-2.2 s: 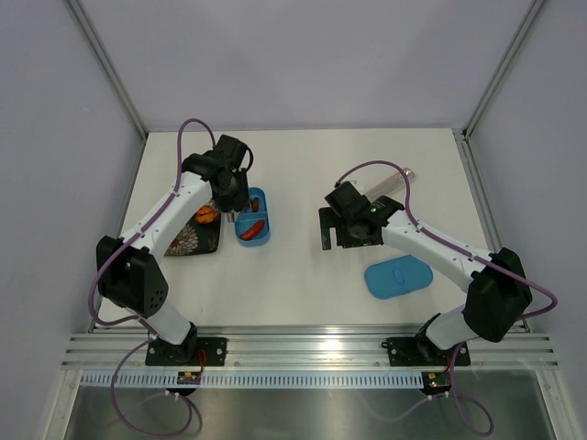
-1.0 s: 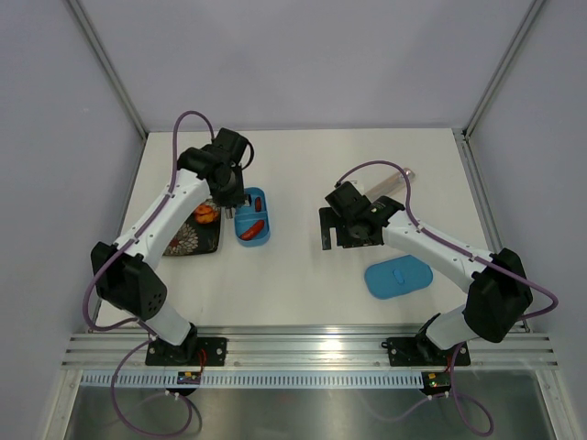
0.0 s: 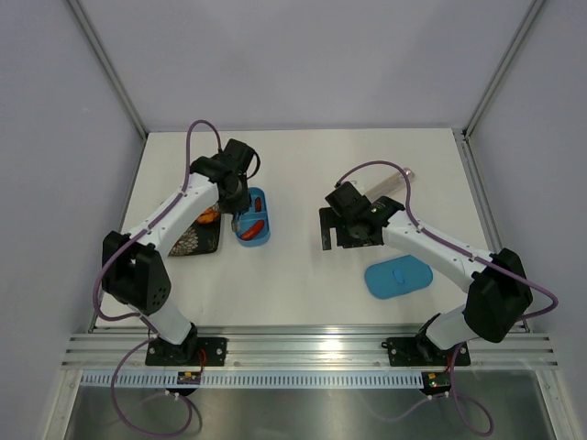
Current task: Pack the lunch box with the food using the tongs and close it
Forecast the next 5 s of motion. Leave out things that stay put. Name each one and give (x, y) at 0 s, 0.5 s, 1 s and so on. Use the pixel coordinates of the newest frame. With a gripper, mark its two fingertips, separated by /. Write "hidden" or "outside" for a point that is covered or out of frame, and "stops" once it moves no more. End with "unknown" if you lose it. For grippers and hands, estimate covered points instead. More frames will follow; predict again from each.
metal tongs: (237, 208) (230, 220) (234, 215) (240, 208) (238, 218) (234, 218) (205, 221) (207, 218) (209, 222) (202, 241) (199, 233)
robot's left gripper: (236, 212)/(242, 212) (229, 227)/(235, 227) (236, 208)/(242, 207) (240, 210)/(246, 210) (237, 222)/(243, 221) (234, 221)/(240, 220) (205, 219)/(211, 217) (210, 219)/(215, 217) (212, 228)/(217, 225) (205, 247)/(210, 244) (199, 234)/(205, 231)

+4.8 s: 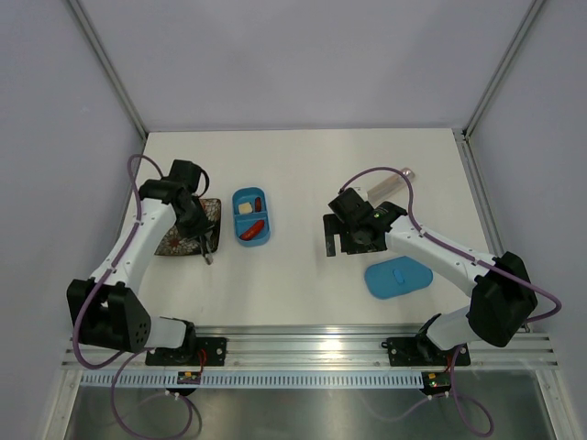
metal tongs: (201, 237) (197, 223) (194, 216) (193, 210) (193, 207) (193, 206) (192, 206) (192, 208) (192, 210) stops
robot's left gripper: (202, 241)/(207, 239) (198, 235)/(206, 231) (194, 230)/(204, 225) (192, 224)/(203, 220) (191, 221)/(203, 218) (190, 218)/(203, 214) (190, 219)/(203, 215) (188, 221)/(203, 217) (188, 222)/(203, 218) stops

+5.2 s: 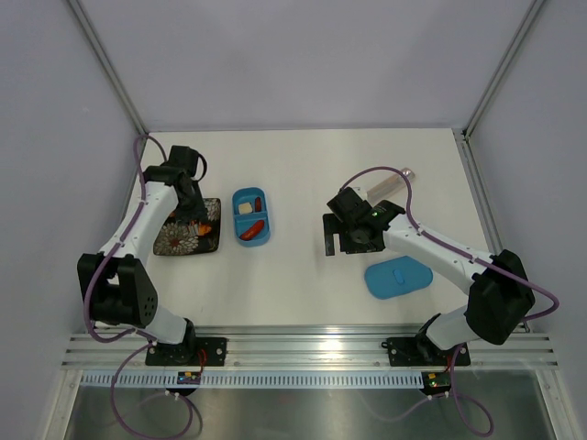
metal tongs: (191, 213) (190, 213) (190, 213) (197, 211) (226, 209) (225, 215) (226, 221) (227, 225) (228, 225) (222, 218) (215, 210)
orange food piece: (197, 222) (198, 218) (199, 214) (208, 211) (242, 207) (241, 214) (242, 220) (244, 224) stops
robot's left gripper: (191, 224)/(200, 222) (188, 224)/(196, 221) (187, 217)/(195, 215) (195, 218)/(203, 216) (223, 215)/(231, 213) (221, 220)/(228, 220) (220, 226)/(227, 228) (222, 230)/(229, 232) (224, 231)/(231, 234) (218, 227)/(236, 233) (226, 217)/(228, 218)

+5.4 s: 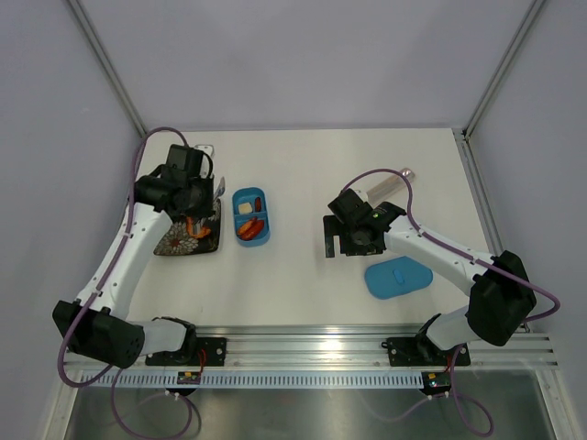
metal tongs: (209, 203) (182, 201) (167, 209) (167, 216) (171, 218) (175, 214) (217, 208) (279, 213) (307, 230) (318, 241) (318, 241)
robot's left gripper: (209, 211)/(212, 211) (185, 205)/(189, 204) (170, 216)/(174, 214) (169, 227)/(172, 225) (179, 226)/(182, 224) (178, 222)/(181, 220) (207, 211)/(210, 210) (275, 218)/(278, 218) (297, 234)/(312, 234) (295, 227)/(320, 229) (253, 196)/(282, 194)
robot's right gripper: (331, 254)/(363, 252) (331, 254)/(363, 252) (331, 253)/(363, 251) (332, 254)/(364, 252) (332, 254)/(363, 252) (331, 254)/(363, 252) (331, 254)/(363, 252) (348, 240)/(381, 242) (368, 248)/(402, 254) (371, 246)/(405, 252) (385, 244)/(415, 259)

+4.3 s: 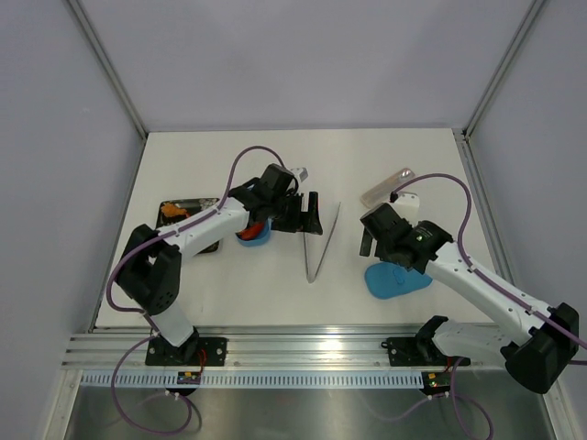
blue lunch box lid: (398, 277) (398, 277) (398, 277) (398, 277) (398, 268) (390, 250) (372, 230) (357, 225) (348, 223) (339, 220) (324, 213)
robot's left gripper: (297, 230)/(321, 232) (272, 205)/(300, 205) (246, 202)/(275, 199) (246, 206)/(275, 202) (246, 208)/(275, 205) (255, 212)/(283, 209) (297, 230)/(318, 232) (321, 234)/(342, 235) (328, 225)/(346, 226) (333, 228)/(338, 228) (316, 228)/(319, 229)
robot's right gripper: (371, 247)/(405, 253) (378, 238)/(410, 249) (377, 264)/(394, 272) (364, 266)/(380, 271) (370, 266)/(370, 266) (369, 246)/(369, 246) (355, 219)/(355, 219) (340, 210)/(340, 210) (335, 206)/(335, 206) (330, 203)/(330, 203) (340, 185)/(352, 205)

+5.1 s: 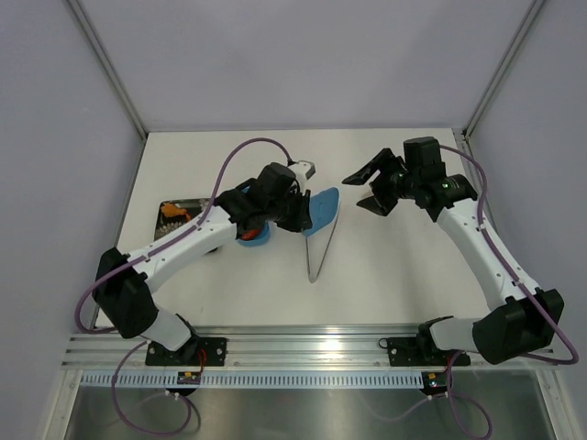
blue lunch box lid: (320, 211) (315, 196) (311, 198) (311, 199) (313, 191) (316, 190) (319, 189) (328, 189) (334, 194) stops
robot's left gripper: (308, 224)/(312, 225) (296, 213)/(299, 216) (297, 214)/(299, 217) (297, 215)/(300, 218) (287, 195)/(309, 220) (274, 179)/(304, 200) (260, 169)/(288, 182) (292, 191)/(320, 208) (313, 191)/(341, 210) (320, 197)/(340, 211) (328, 202)/(329, 203)
robot's right gripper: (345, 181)/(358, 202) (334, 181)/(351, 205) (326, 181)/(337, 196) (326, 183)/(328, 186) (325, 180)/(326, 180) (322, 166)/(322, 166) (328, 176)/(329, 176) (339, 173)/(339, 173) (341, 182)/(341, 182) stops

